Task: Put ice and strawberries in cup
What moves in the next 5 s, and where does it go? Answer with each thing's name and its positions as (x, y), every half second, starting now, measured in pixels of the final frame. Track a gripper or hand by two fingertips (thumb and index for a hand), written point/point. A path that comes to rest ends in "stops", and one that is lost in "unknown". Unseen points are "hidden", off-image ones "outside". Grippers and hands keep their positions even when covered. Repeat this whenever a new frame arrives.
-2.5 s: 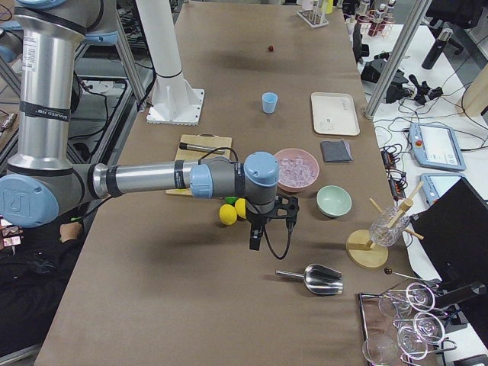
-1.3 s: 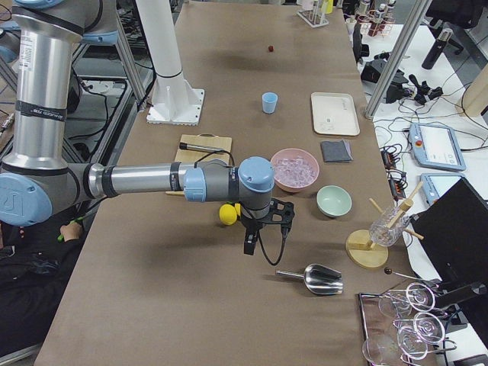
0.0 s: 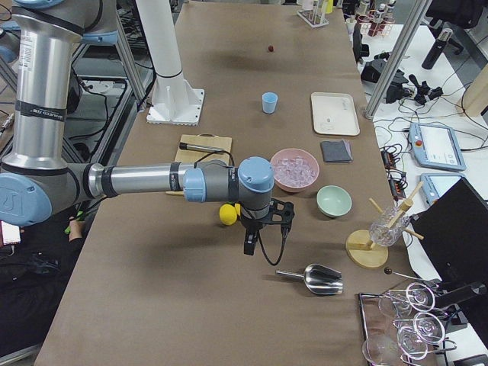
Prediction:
black robot gripper: (249, 255)/(249, 252) (249, 255)/(250, 252) (250, 254)/(251, 251) (251, 254)/(252, 251) (253, 253)/(254, 250) (269, 236)/(269, 233) (288, 214)/(289, 211) (289, 193)/(291, 190) (288, 171)/(290, 168) (288, 158)/(291, 155) (290, 161)/(293, 158)
human hand: (71, 222)/(70, 238) (65, 215)/(67, 229) (62, 214)/(65, 225) (60, 215)/(64, 226) (58, 216)/(62, 226) (59, 221)/(63, 229) (61, 226)/(64, 232) (61, 227)/(58, 233) (60, 228)/(50, 234) (60, 229)/(45, 234) (60, 229)/(46, 235)

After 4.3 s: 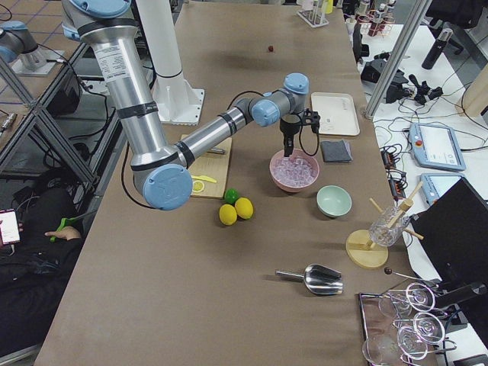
clear ice cube: (287, 170) (287, 170) (287, 170) (287, 170) (287, 170) (287, 170) (287, 170) (287, 170) (287, 170) (289, 157) (292, 143)
black robot gripper: (287, 157)/(290, 154) (289, 160)/(292, 157) (291, 163)/(295, 160) (289, 165)/(294, 162) (288, 167)/(292, 163) (286, 168)/(291, 165) (285, 170)/(290, 166) (284, 171)/(289, 168) (284, 171)/(288, 168) (287, 158)/(291, 156) (290, 143)/(295, 142)

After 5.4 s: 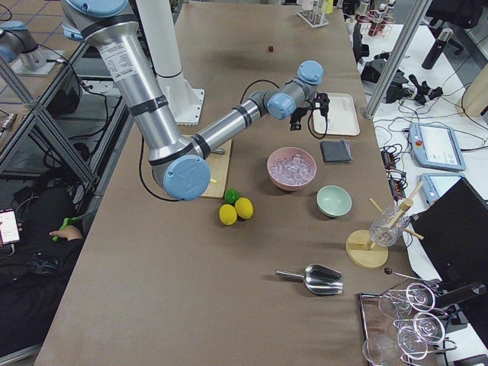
clear ice cube: (295, 130) (281, 115) (268, 100) hidden hidden hidden hidden hidden hidden hidden hidden
black robot gripper: (293, 130)/(298, 129) (279, 116)/(283, 114) (266, 101)/(269, 100) (264, 98)/(267, 96) (266, 99)/(269, 97) (270, 103)/(273, 101) (280, 120)/(284, 116) (290, 136)/(295, 132) (297, 149)/(302, 144) (300, 157)/(306, 153) (303, 166)/(309, 162)

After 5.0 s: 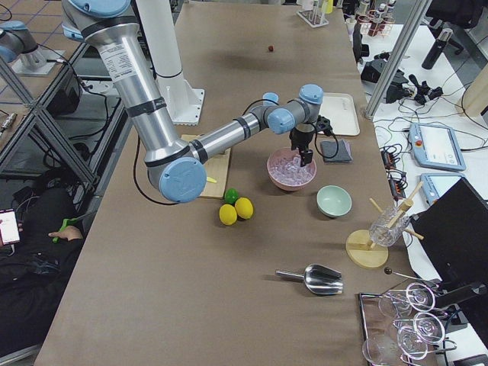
clear ice cube: (298, 173) (298, 173) (298, 173) (298, 173) (297, 172) (296, 166) (296, 155) (296, 143) (284, 121) (271, 99) hidden
black robot gripper: (303, 166)/(310, 162) (303, 173)/(310, 169) (301, 174)/(308, 171) (299, 175)/(305, 172) (296, 174)/(302, 171) (294, 167)/(298, 165) (294, 155)/(299, 153) (294, 144)/(299, 141) (282, 121)/(286, 119) (270, 99)/(273, 97) (269, 96)/(271, 94)

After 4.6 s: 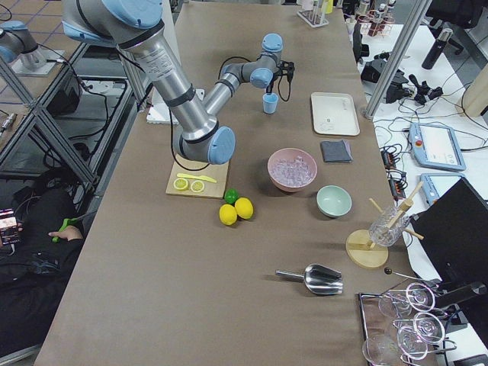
black robot gripper: (268, 94)/(270, 92) (269, 97)/(271, 94) (271, 99)/(272, 97) (274, 110)/(276, 107) (278, 131)/(281, 127) (283, 151)/(286, 147) (283, 162)/(286, 159) (278, 162)/(280, 159) (279, 165)/(282, 161) (284, 169)/(286, 165) (289, 173)/(291, 169)

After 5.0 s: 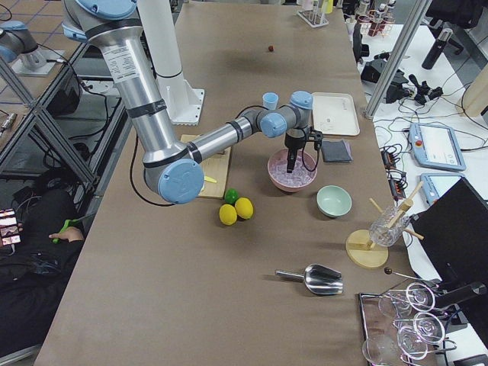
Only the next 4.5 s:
clear ice cube: (286, 173) (286, 173) (286, 173) (286, 173) (288, 167) (295, 151) (294, 132) (281, 109) (274, 97) hidden
black robot gripper: (289, 173)/(291, 169) (288, 173)/(289, 169) (286, 173)/(288, 170) (285, 174)/(287, 170) (287, 168)/(289, 165) (294, 151)/(296, 149) (292, 132)/(295, 130) (280, 110)/(282, 107) (272, 98)/(274, 96) (270, 99)/(271, 96)

